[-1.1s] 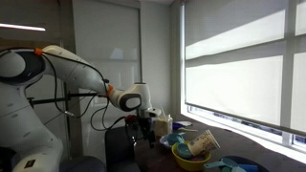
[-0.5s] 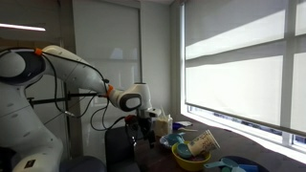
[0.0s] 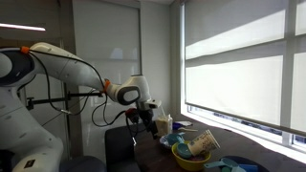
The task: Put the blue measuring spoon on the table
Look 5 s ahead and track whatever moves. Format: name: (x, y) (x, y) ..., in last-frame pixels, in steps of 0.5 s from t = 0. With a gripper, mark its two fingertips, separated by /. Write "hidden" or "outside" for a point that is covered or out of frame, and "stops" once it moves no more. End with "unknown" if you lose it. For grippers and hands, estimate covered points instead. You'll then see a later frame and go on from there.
blue measuring spoon: (184, 149) (184, 149) (184, 149) (184, 149) (184, 149) (184, 149) (185, 149) (184, 145) (178, 129) (167, 132) (156, 134)
patterned paper cup: (204, 144) (204, 144) (204, 144) (204, 144) (204, 144) (204, 144) (205, 144) (207, 144) (205, 143) (202, 147) (200, 150)
gripper: (156, 139)/(150, 132) (171, 129)/(159, 125) (177, 136)/(163, 130) (181, 135)/(167, 130) (190, 138)/(174, 138) (187, 144)/(175, 144) (183, 149)/(176, 149) (180, 149)/(179, 149) (173, 132)/(172, 132) (154, 128)/(153, 128) (151, 135)/(150, 135)

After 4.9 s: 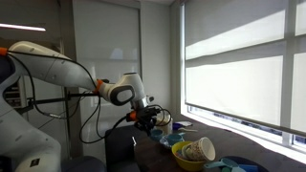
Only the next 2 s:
blue measuring spoon: (156, 134) (152, 134) (147, 134) (150, 140) (152, 142)
gripper: (151, 135)/(150, 135) (149, 135)/(148, 135) (141, 135)/(141, 135) (145, 138)/(145, 138) (149, 142)/(144, 142)

